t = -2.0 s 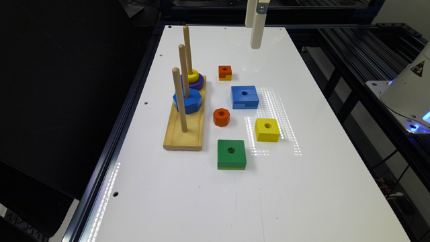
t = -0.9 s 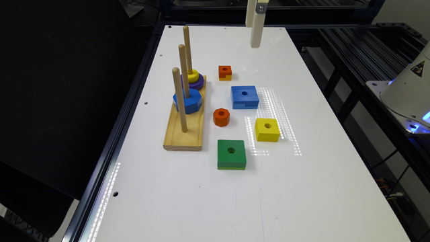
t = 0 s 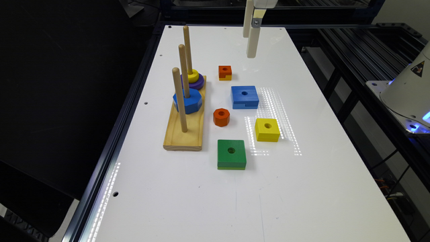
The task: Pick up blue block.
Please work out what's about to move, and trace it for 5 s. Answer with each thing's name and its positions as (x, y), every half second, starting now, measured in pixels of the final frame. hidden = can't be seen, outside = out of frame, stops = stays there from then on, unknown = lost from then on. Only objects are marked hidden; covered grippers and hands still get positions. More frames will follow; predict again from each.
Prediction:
gripper: (249, 48) (243, 50) (241, 54) (251, 55) (254, 63) (252, 70) (252, 70) (252, 75) (250, 82) (249, 90) (247, 95)

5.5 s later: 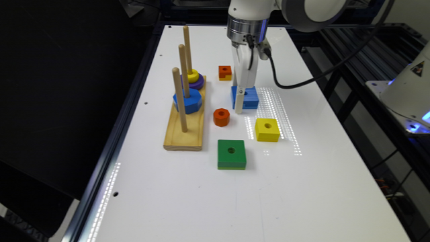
blue square block: (245, 97) (245, 98) (245, 99) (245, 99) (245, 99) (245, 99) (245, 99) (245, 98) (246, 90) (247, 81) (247, 66)
gripper: (238, 100) (238, 101) (238, 101) (238, 101) (238, 101) (238, 101) (238, 101) (238, 101) (239, 92) (239, 84) (238, 73)

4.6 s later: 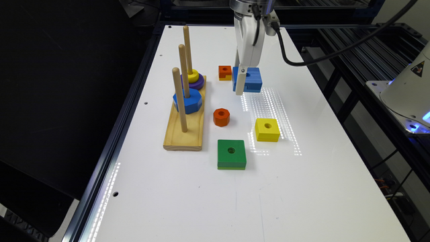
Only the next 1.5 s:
blue square block: (247, 79) (247, 63) (249, 53) (249, 54)
gripper: (239, 84) (238, 70) (240, 60) (240, 60)

